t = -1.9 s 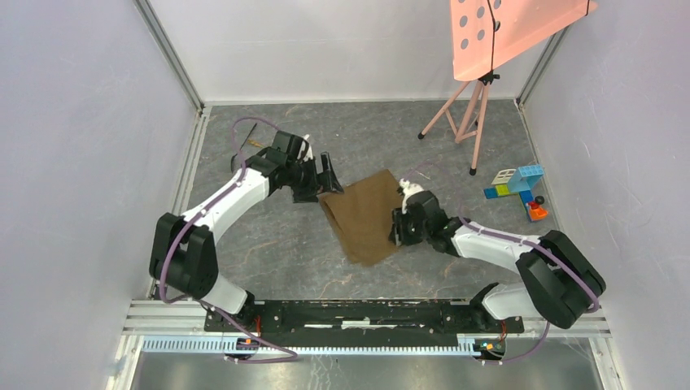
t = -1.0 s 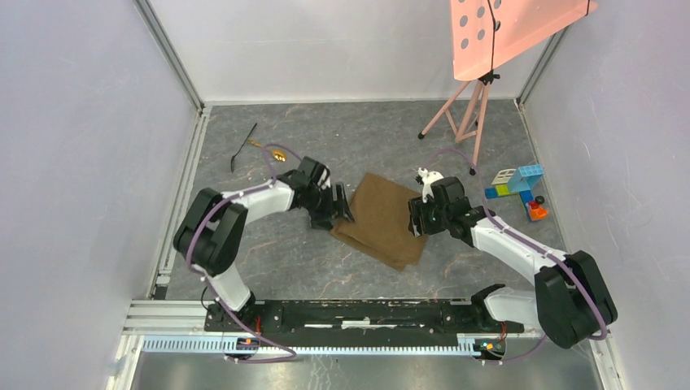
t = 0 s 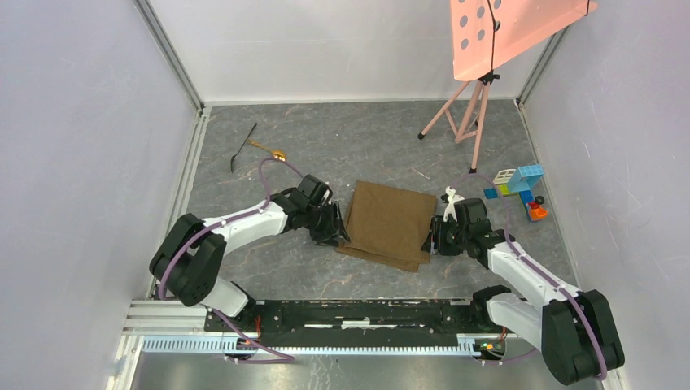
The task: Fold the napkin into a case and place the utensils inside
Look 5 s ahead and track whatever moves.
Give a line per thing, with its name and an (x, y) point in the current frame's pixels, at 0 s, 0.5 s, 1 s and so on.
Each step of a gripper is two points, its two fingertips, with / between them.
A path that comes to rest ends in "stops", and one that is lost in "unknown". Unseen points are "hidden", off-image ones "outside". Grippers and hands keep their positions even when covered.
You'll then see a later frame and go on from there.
robot's left gripper: (340, 244)/(349, 241) (343, 247)/(348, 245) (345, 246)/(345, 246) (345, 246)/(345, 246) (344, 244)/(344, 244) (339, 244)/(339, 244) (337, 244)/(337, 244) (335, 246)/(335, 246) (332, 247)/(332, 247) (325, 245)/(331, 244) (341, 242)/(343, 242)
robot's right gripper: (422, 248)/(431, 248) (417, 252)/(426, 252) (416, 256)/(425, 256) (419, 259)/(419, 259) (419, 260)/(419, 260) (416, 260)/(416, 260) (412, 262)/(412, 262) (412, 263)/(412, 263) (413, 265)/(418, 265) (412, 257)/(418, 255) (406, 262)/(410, 262)

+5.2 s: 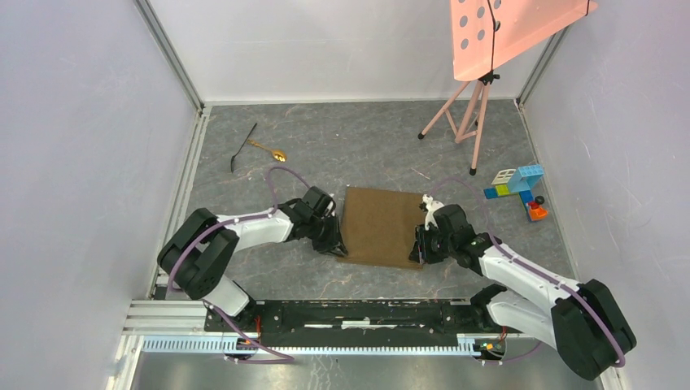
robot's left gripper: (345, 254)/(347, 254) (348, 239)/(354, 237) (346, 254)/(349, 253) (346, 259)/(347, 258) (348, 259)/(349, 258) (344, 252)/(358, 247) (338, 235)/(357, 228) (357, 199)/(374, 189) (341, 224)/(362, 215) (342, 237)/(362, 230) (345, 249)/(365, 243)
robot's right gripper: (410, 257)/(415, 256) (391, 240)/(403, 237) (346, 208)/(353, 207) (334, 207)/(340, 207) (328, 188)/(337, 188) (359, 186)/(372, 181) (394, 221)/(410, 219) (389, 199)/(404, 200) (394, 205)/(411, 201) (427, 237)/(439, 237) (431, 252)/(437, 252)

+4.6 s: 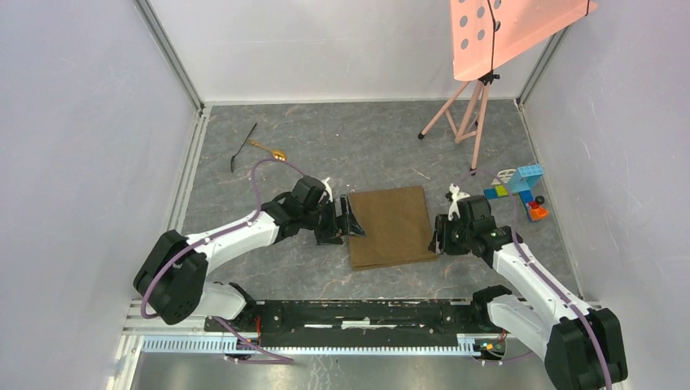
robot's left gripper: (344, 241)/(364, 234) (346, 248)/(365, 242) (346, 247)/(365, 241) (346, 247)/(365, 241) (346, 247)/(365, 241) (346, 247)/(364, 241) (342, 257)/(354, 254) (345, 264)/(351, 262) (348, 266)/(352, 265) stops
robot's right gripper: (429, 247)/(440, 247) (431, 252)/(438, 252) (430, 253)/(435, 253) (431, 252)/(433, 252) (429, 251)/(433, 251) (430, 250)/(430, 250) (406, 245)/(406, 245) (366, 218)/(366, 218) (354, 205)/(354, 205) (351, 199)/(351, 199) (348, 197)/(348, 197)

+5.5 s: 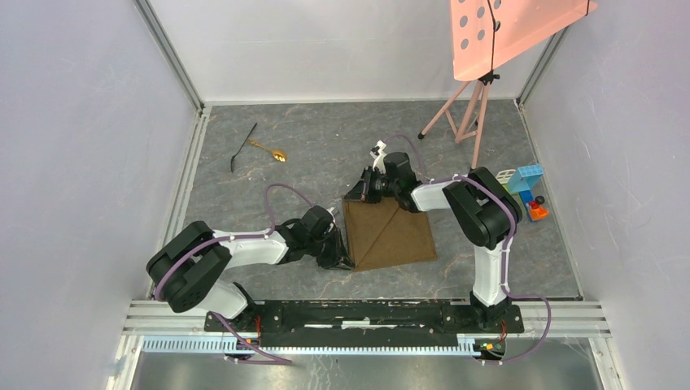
robot's left gripper: (351, 266)/(353, 266) (351, 267)/(353, 266) (340, 267)/(354, 263) (347, 261)/(363, 258) (351, 262)/(357, 261) (354, 263)/(356, 262) (350, 265)/(359, 263) (351, 252)/(366, 248) (362, 250)/(374, 246) (366, 231)/(381, 226) (355, 220)/(371, 213)
robot's right gripper: (346, 197)/(346, 197) (347, 196)/(347, 196) (350, 185)/(360, 184) (391, 182)/(397, 182) (408, 186)/(413, 186) (405, 179)/(410, 179) (405, 197)/(412, 197) (379, 208)/(388, 206) (378, 210)/(388, 209) (392, 188)/(406, 185) (395, 189)/(409, 187)

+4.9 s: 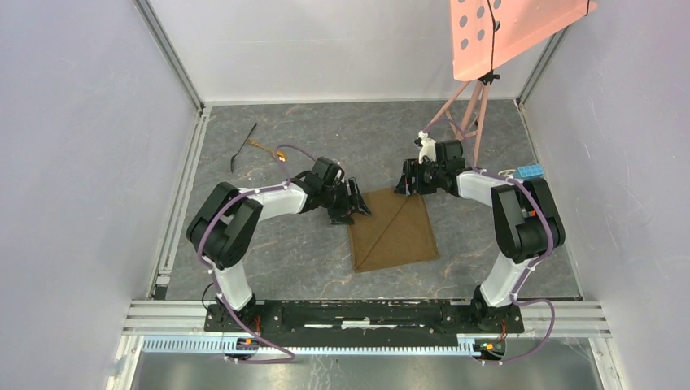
robot's left gripper: (355, 221)/(371, 214) (358, 207)/(373, 200) (348, 203)/(366, 197) (321, 215)/(341, 209) (315, 221)/(334, 216) (305, 226)/(324, 221) (305, 227)/(324, 222) (305, 228)/(324, 222) (305, 230)/(325, 224) (324, 243)/(339, 226) (357, 240)/(366, 227)
robot's right gripper: (396, 190)/(410, 189) (393, 188)/(406, 187) (388, 193)/(404, 188) (400, 240)/(414, 234) (391, 231)/(410, 219) (363, 264)/(374, 253) (367, 264)/(376, 257) (373, 270)/(380, 263) (376, 263)/(376, 263) stops

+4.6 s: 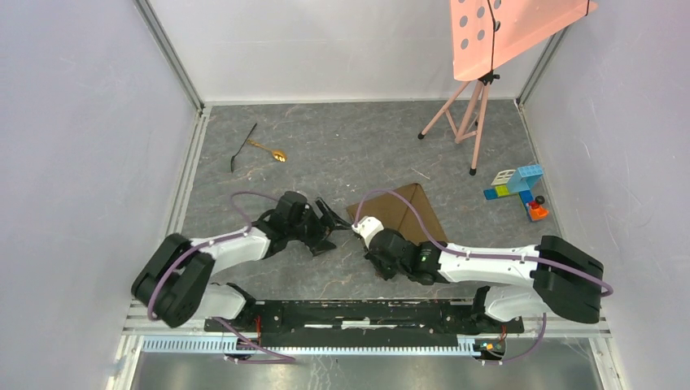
brown napkin: (398, 229) (397, 229) (331, 234) (249, 242) (295, 233) (314, 221) (243, 222) (261, 225) (312, 237) (318, 241) (321, 245)
robot's left gripper: (336, 245)/(350, 227) (362, 235)/(368, 226) (333, 224)/(333, 224) (251, 211)/(251, 211) (330, 213)/(330, 213) (341, 192)/(341, 192) (233, 181)/(233, 181) (283, 199)/(283, 199) (347, 214)/(350, 214) (327, 191)/(351, 190) (309, 225)/(332, 225)
robot's right gripper: (376, 263)/(376, 263) (374, 260)/(374, 260) (346, 260)/(346, 260) (259, 257)/(259, 257) (333, 248)/(333, 248) (331, 229)/(331, 229) (228, 228)/(228, 228) (281, 238)/(281, 238) (351, 252)/(351, 252) (361, 260)/(370, 256) (353, 258)/(365, 251)

